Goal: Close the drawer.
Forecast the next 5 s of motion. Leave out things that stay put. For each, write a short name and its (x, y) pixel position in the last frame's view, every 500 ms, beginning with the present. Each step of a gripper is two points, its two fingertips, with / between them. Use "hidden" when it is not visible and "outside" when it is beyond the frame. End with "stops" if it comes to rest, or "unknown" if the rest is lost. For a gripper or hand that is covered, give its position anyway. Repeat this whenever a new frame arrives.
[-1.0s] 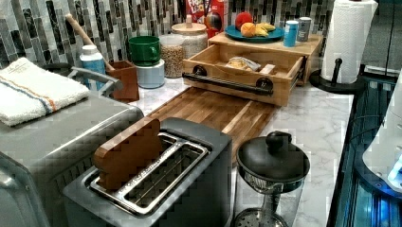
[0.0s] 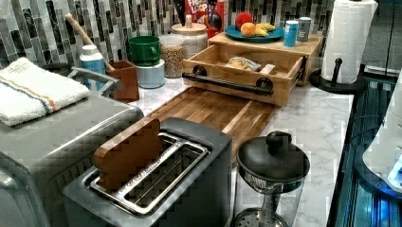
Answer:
wooden drawer with black handle: (243, 73) (243, 73) (243, 73) (243, 73) (243, 73) (244, 72) (247, 70) (249, 69) (254, 65) (260, 60) (261, 59)
black robot gripper: (181, 21)/(209, 19) (178, 48)/(207, 46) (186, 79)/(193, 78) (196, 85)/(201, 84) (205, 91)/(209, 90) (211, 91)/(214, 90) (215, 87)/(217, 86) (218, 84)/(221, 82) (227, 76)/(230, 75) (237, 69)/(239, 67) (241, 67)/(243, 66)

